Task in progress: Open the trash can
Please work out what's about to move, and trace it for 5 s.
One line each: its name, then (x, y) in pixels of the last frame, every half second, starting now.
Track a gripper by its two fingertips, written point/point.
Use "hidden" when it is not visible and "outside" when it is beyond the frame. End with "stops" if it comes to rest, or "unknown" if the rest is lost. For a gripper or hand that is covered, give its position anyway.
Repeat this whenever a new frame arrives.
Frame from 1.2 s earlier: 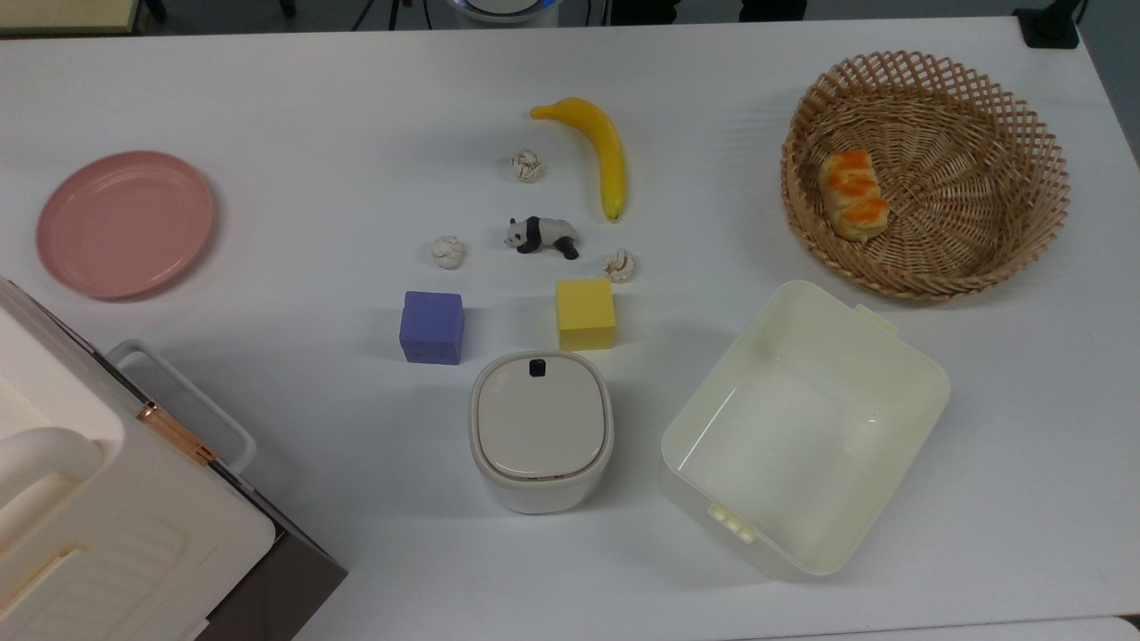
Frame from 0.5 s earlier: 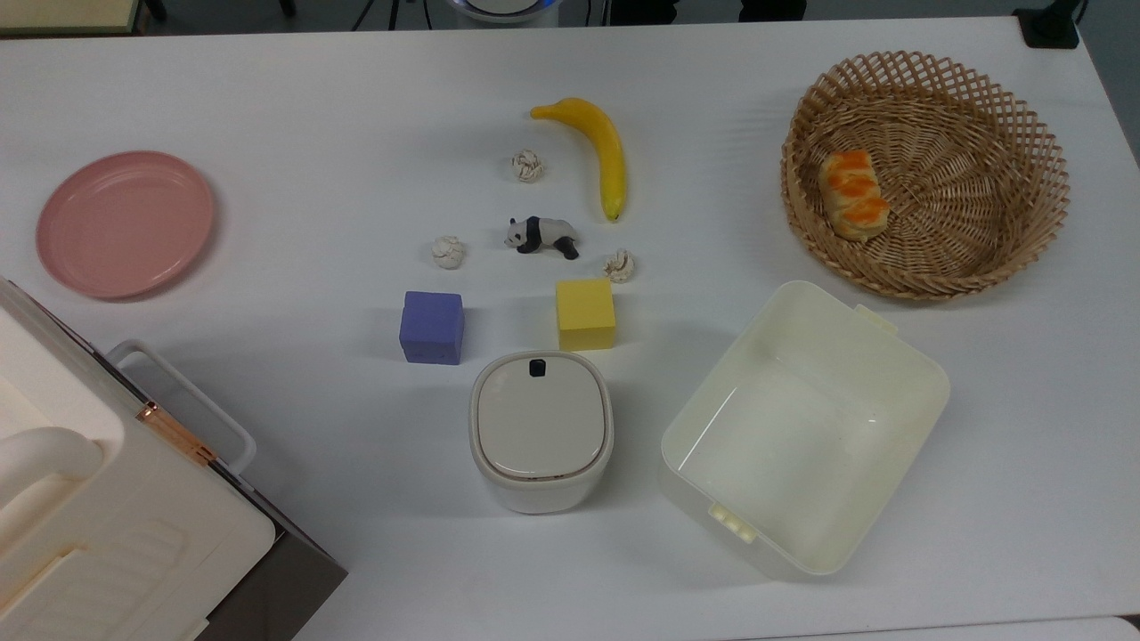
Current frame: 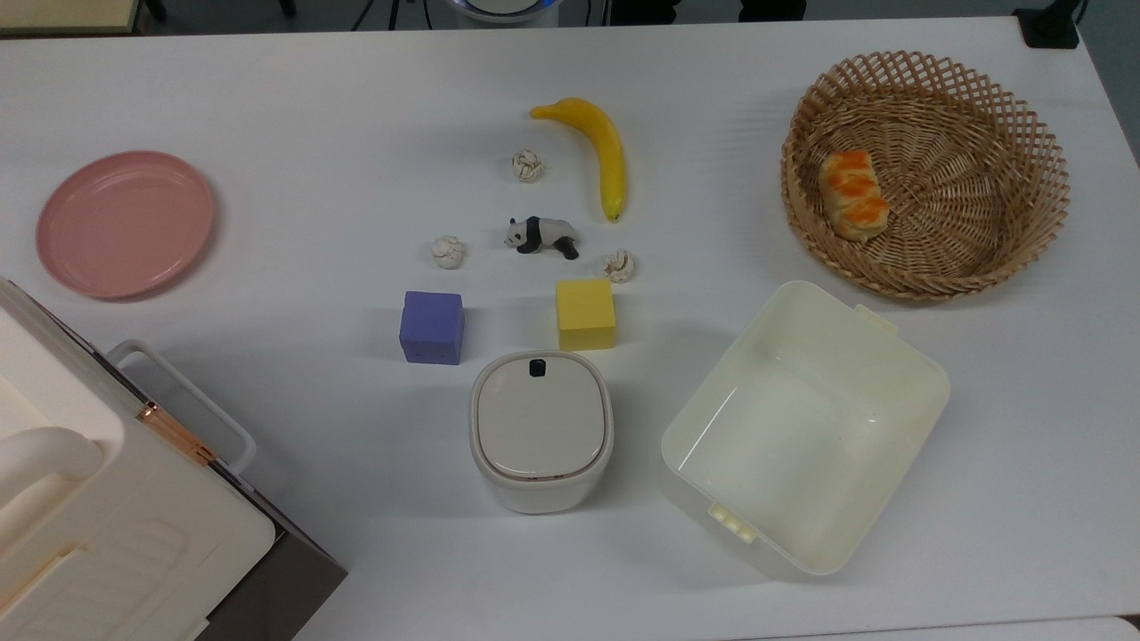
black robot gripper: outside outside outside outside outside outside (347, 11)/(365, 11) (356, 32)/(365, 32) (374, 147)/(385, 146) (424, 251)/(435, 249) (484, 321)/(493, 319)

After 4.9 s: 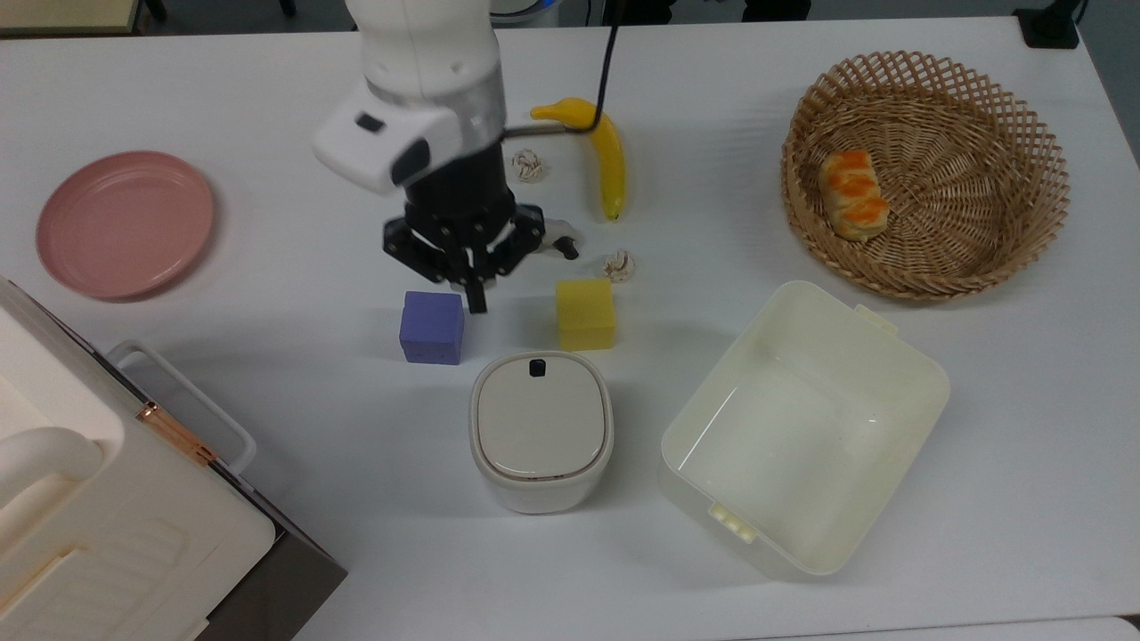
black robot gripper: (474, 312)/(483, 310) (516, 357)/(525, 355) (522, 391)/(531, 389) (524, 396)/(533, 394) (524, 387)/(533, 385) (525, 341)/(534, 339) (509, 234)/(518, 233) (467, 119)/(476, 119) (446, 66)/(456, 66) (403, 67)/(447, 68) (369, 57)/(463, 60)

